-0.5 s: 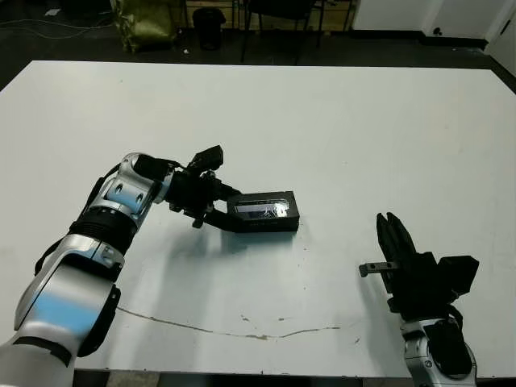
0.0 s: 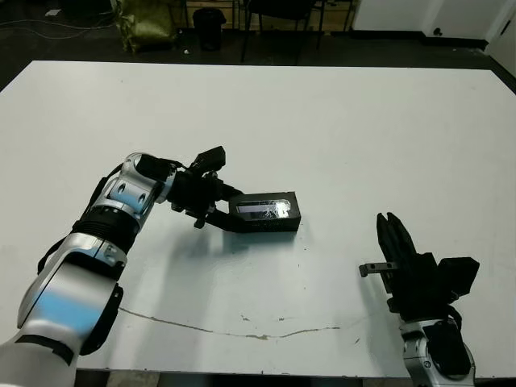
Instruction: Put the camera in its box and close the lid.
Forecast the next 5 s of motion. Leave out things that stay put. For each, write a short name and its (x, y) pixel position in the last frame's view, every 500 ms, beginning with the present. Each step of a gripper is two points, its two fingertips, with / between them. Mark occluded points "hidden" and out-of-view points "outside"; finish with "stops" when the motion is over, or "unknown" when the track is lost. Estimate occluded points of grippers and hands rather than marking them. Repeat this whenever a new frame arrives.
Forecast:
left gripper: (248, 200)/(248, 229) (249, 199)/(249, 228) (250, 198)/(250, 226) (250, 196)/(249, 224) (249, 197)/(249, 225) (249, 199)/(250, 227) (250, 201)/(252, 231) (251, 204)/(254, 235) (258, 203)/(260, 239) (267, 201)/(268, 243) (276, 199)/(276, 247)

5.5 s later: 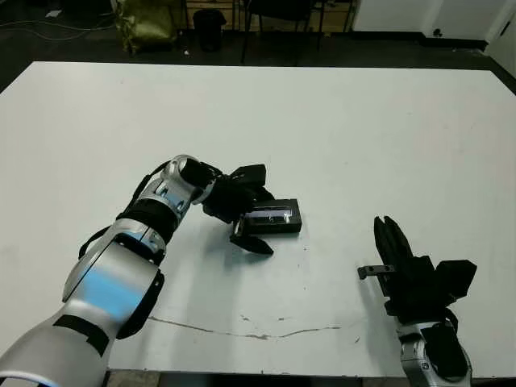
left gripper: (275, 202)/(273, 253) (264, 179)/(274, 221) (253, 156)/(274, 189) (252, 148)/(277, 169) (281, 188)/(286, 193) (273, 189)/(277, 193) (277, 202)/(282, 205) (278, 205)/(281, 209) (254, 171)/(260, 172) (182, 126)/(188, 128) (127, 171)/(134, 171)
right gripper: (377, 217)/(386, 216) (376, 217)/(386, 216) (376, 217)/(385, 217) (376, 217)/(385, 217) (376, 216)/(385, 215) (376, 217)/(385, 216) (376, 218)/(385, 217) (376, 220)/(385, 219) (375, 219)/(385, 218) (384, 209)/(394, 209) (408, 189)/(418, 188)

